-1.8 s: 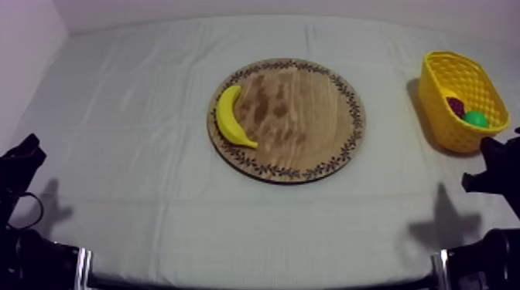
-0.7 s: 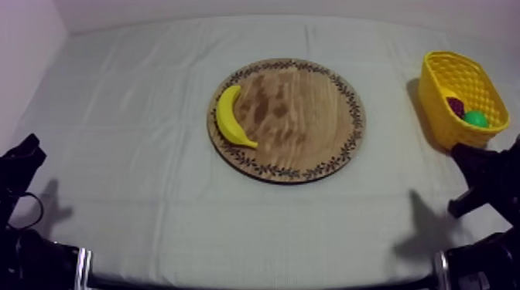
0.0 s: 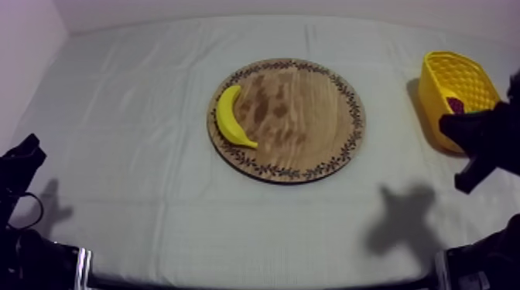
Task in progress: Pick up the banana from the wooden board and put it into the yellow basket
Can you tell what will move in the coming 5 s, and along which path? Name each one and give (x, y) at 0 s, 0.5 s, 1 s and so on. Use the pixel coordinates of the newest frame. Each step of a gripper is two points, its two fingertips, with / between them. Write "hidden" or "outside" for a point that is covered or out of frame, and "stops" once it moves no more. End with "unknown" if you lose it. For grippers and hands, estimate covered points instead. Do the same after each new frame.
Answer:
yellow banana: (230, 119) (230, 119) (230, 119) (230, 119) (230, 119) (230, 119) (230, 119) (230, 119) (230, 119) (231, 120) (228, 108)
robot's right gripper: (430, 125)/(430, 125) (379, 84)/(379, 84) (313, 68)/(313, 68) (250, 41)/(251, 40) (228, 43)/(270, 37) (219, 72)/(278, 62) (212, 118)/(265, 103) (204, 132)/(251, 118) (205, 124)/(244, 114) (216, 123)/(235, 119) (213, 109)/(232, 104)

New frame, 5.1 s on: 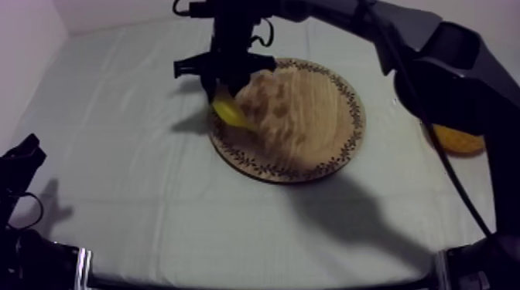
yellow banana: (227, 105) (260, 80) (293, 54) (326, 28) (417, 30) (470, 47) (490, 70) (472, 94) (461, 99) stops
robot's right gripper: (211, 102)/(231, 98) (206, 50)/(229, 46) (222, 37)/(246, 33) (301, 30)/(322, 28) (390, 27)/(409, 28) (450, 39)/(468, 41) (458, 62)/(475, 64) (439, 95)/(458, 97) (422, 98)/(461, 102) (432, 89)/(473, 94) (456, 89)/(492, 95)

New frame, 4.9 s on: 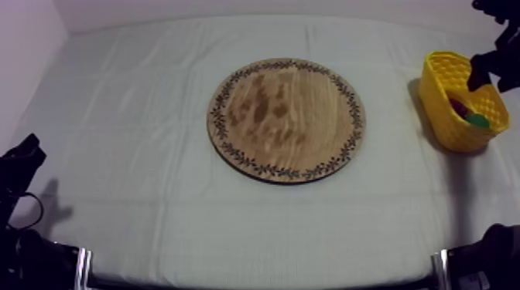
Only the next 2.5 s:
robot's right gripper: (451, 88)/(489, 94) (474, 97)/(504, 102) (488, 115)/(512, 116) (487, 134)/(493, 133) (486, 146)/(486, 146) (486, 143)/(487, 143)

